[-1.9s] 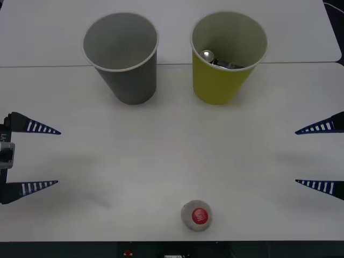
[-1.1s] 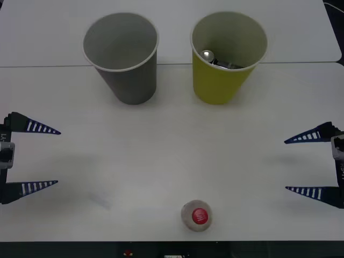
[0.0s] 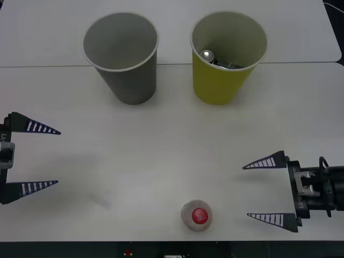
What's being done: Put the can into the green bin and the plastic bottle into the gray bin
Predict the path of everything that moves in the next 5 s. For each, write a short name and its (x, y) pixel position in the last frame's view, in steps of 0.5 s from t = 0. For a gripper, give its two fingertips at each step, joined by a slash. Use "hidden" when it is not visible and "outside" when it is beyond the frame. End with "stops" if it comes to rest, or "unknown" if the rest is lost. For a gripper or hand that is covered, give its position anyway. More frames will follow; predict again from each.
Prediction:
plastic bottle with red cap: (197, 216) (197, 216) (197, 216) (197, 215) (197, 212) (198, 206) (203, 198) (213, 178) (220, 153) (212, 131) (195, 96)
robot's right gripper: (250, 213)/(246, 170) (232, 220)/(228, 177) (211, 228)/(208, 184) (192, 231)/(191, 189) (185, 226)/(184, 192) (185, 212)/(185, 204) (190, 208)/(190, 199) (200, 185)/(201, 177) (207, 157)/(210, 151) (198, 136)/(202, 131) (182, 105)/(187, 100)

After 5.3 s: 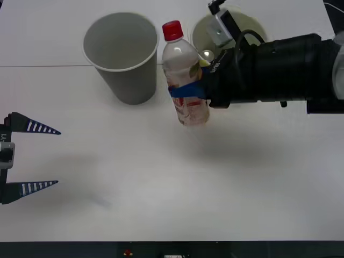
plastic bottle with red cap: (185, 76) (162, 42) (139, 9) (121, 2) (118, 1) (124, 32) (129, 63) (128, 68) (125, 70) (127, 70) (130, 70)
robot's right gripper: (171, 85)/(176, 80) (149, 39)/(154, 35) (126, 3)/(132, 0) outside outside (90, 1)/outside (106, 4)/outside (145, 34)/(169, 10) (191, 92)/(206, 57) (229, 145)/(240, 104) (261, 168)/(266, 124)

